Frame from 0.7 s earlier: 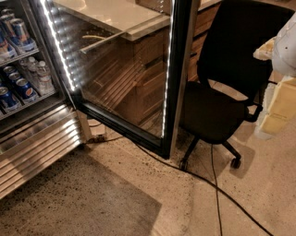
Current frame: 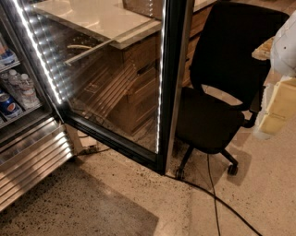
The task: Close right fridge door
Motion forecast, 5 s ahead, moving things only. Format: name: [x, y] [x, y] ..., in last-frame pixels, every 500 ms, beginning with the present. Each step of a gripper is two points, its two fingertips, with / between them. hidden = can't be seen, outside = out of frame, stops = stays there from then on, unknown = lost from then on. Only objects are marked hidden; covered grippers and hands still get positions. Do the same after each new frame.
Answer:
glass fridge door with steel frame: [113, 71] [123, 74] [134, 77] [141, 78] stops
robot gripper with yellow fingers: [261, 136]/[253, 55] [259, 135]/[253, 56] [257, 133]/[252, 57] [253, 134]/[251, 62] [251, 136]/[249, 67] [252, 134]/[246, 67] [247, 131]/[242, 66] [241, 123]/[237, 61] [235, 108]/[235, 51] [233, 108]/[233, 55] [230, 107]/[232, 62]

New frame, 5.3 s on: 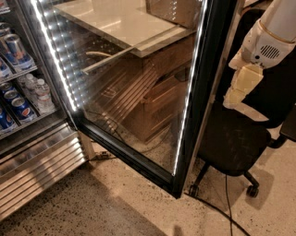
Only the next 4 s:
glass fridge door with steel frame: [141, 78] [143, 81] [145, 83] [197, 99] [172, 96] [142, 85] [178, 82] [180, 83] [190, 84]
robot gripper with yellow fingers: [228, 106]/[230, 65] [228, 99]/[231, 65] [227, 91]/[231, 66] [224, 89]/[230, 67] [224, 88]/[231, 68] [224, 89]/[231, 69] [225, 91]/[232, 69] stops

